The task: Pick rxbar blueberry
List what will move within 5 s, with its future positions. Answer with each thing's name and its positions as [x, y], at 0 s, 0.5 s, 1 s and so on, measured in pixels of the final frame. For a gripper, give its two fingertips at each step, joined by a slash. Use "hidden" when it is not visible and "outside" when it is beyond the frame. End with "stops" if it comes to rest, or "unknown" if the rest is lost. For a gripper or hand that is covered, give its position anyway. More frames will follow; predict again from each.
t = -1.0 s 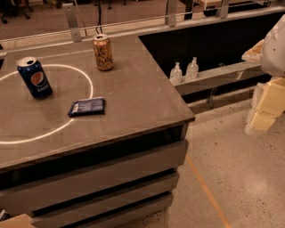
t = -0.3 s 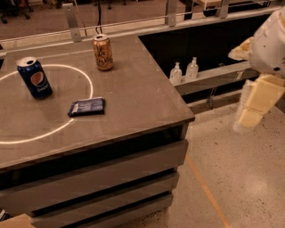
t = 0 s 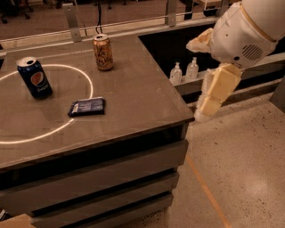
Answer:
robot gripper: [200, 118]/[187, 47] [182, 114]/[170, 44] [175, 116]/[165, 46] [154, 118]/[145, 55] [133, 119]/[125, 64] [118, 121]/[113, 69] [102, 120]/[98, 71] [94, 120]/[91, 74] [91, 120]/[90, 76] [88, 115]/[87, 90] [87, 112]/[85, 97]

